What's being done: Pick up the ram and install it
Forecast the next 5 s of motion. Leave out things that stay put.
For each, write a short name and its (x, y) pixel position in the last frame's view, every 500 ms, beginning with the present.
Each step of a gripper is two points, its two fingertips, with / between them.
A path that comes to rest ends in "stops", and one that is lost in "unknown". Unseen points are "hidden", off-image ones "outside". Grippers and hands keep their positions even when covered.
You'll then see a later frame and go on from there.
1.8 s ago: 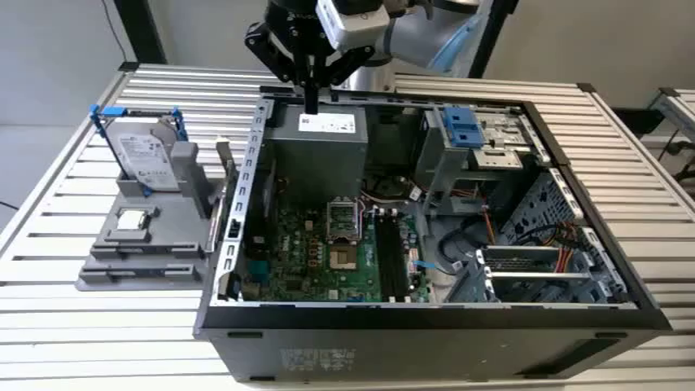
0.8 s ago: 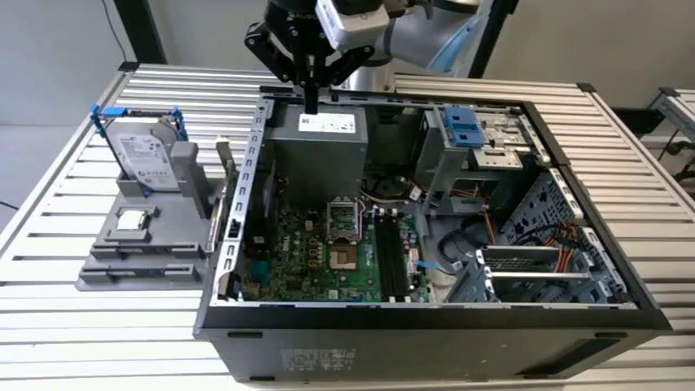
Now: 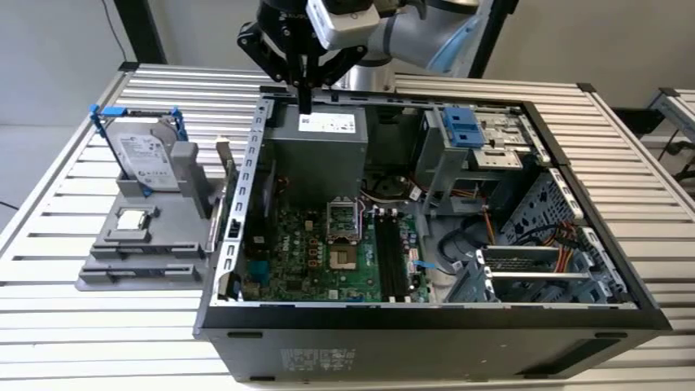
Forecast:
gripper: (306, 108)/(306, 108) (297, 108)/(297, 108) (287, 108)/(287, 108) (277, 107)/(277, 107) (267, 107)/(267, 107) (258, 106)/(258, 106) (249, 106)/(249, 106) (241, 106)/(241, 106) (232, 106)/(232, 106) (223, 105)/(223, 105) (213, 105)/(213, 105)

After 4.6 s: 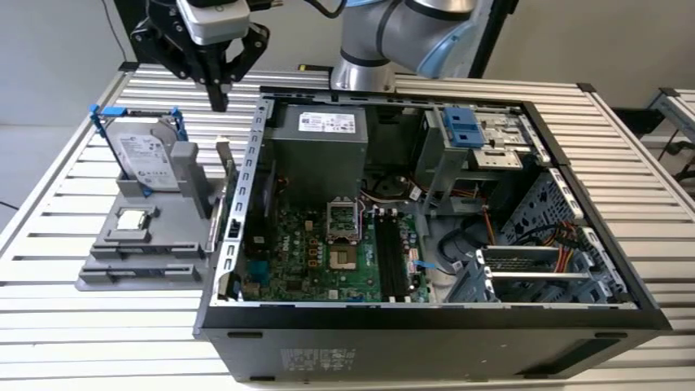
gripper: (221, 105)/(221, 105) (211, 105)/(211, 105) (200, 104)/(200, 104) (188, 104)/(188, 104) (176, 103)/(176, 103) (163, 103)/(163, 103) (150, 103)/(150, 103) (137, 102)/(137, 102) (125, 102)/(125, 102) (115, 101)/(115, 101) (109, 101)/(109, 101)

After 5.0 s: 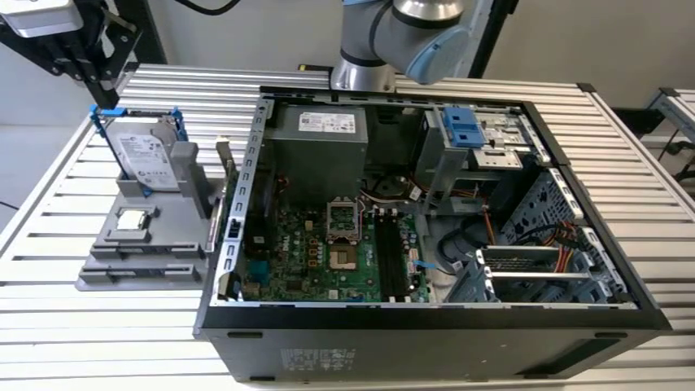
gripper: (109, 101)/(109, 101) (108, 102)/(108, 102) (104, 110)/(104, 110) (97, 120)/(97, 120) (91, 131)/(91, 131) (83, 143)/(83, 143) (79, 150)/(79, 150) stops

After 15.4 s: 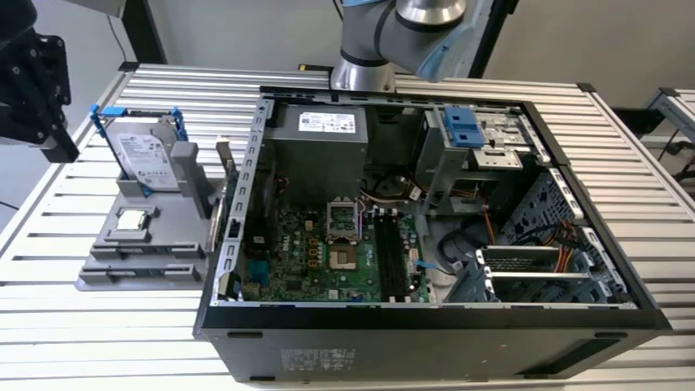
gripper: (64, 155)/(64, 155) (64, 155)/(64, 155) (64, 155)/(64, 155) (71, 116)/(41, 178) (71, 116)/(41, 178) (72, 113)/(44, 176) (76, 108)/(50, 173) (80, 110)/(49, 174) (81, 111)/(49, 175) (84, 117)/(53, 182) (87, 125)/(57, 189)

